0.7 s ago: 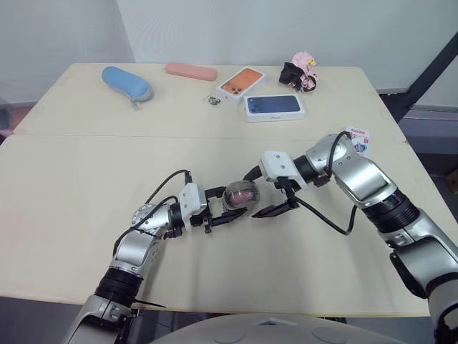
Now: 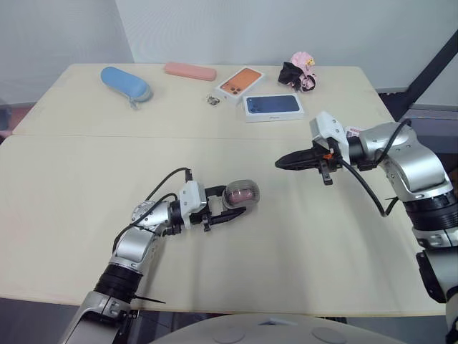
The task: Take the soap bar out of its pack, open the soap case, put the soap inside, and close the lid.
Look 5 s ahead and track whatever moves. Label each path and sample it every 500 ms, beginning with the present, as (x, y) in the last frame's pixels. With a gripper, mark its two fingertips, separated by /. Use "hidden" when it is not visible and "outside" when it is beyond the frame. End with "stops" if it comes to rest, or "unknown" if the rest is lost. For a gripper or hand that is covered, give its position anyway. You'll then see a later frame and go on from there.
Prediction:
right gripper: (275, 165)/(276, 163) (260, 173)/(261, 170) (246, 181)/(246, 178) (237, 184)/(237, 181) (232, 185)/(231, 181) (229, 185)/(230, 182) (243, 169)/(243, 167) (264, 175)/(264, 172) (266, 189)/(266, 187) (262, 192)/(262, 190) (259, 190)/(259, 188)

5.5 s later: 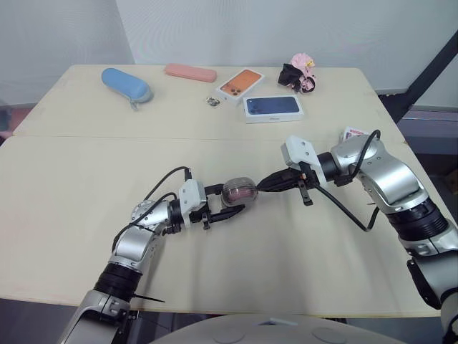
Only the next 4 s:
translucent grey soap case: (239, 193) (240, 194) (240, 194) (240, 194) (239, 194) (238, 193) (237, 195) (237, 202) (237, 208)
pink soap bar: (240, 195) (240, 195) (240, 195) (240, 195) (239, 194) (238, 194) (238, 198) (237, 208) (237, 214)
left gripper: (245, 206)/(240, 186) (246, 206)/(240, 186) (246, 206)/(240, 186) (246, 206)/(240, 186) (245, 205)/(239, 186) (244, 204)/(238, 186) (244, 204)/(239, 189) (244, 205)/(241, 198) (245, 206)/(241, 204)
right gripper: (256, 188)/(256, 186) (257, 188)/(257, 186) (257, 187)/(258, 185) (256, 186)/(257, 184) (250, 187)/(250, 185) (243, 187)/(243, 185) (253, 185)/(253, 173) (273, 197)/(272, 166) (276, 217)/(273, 181)

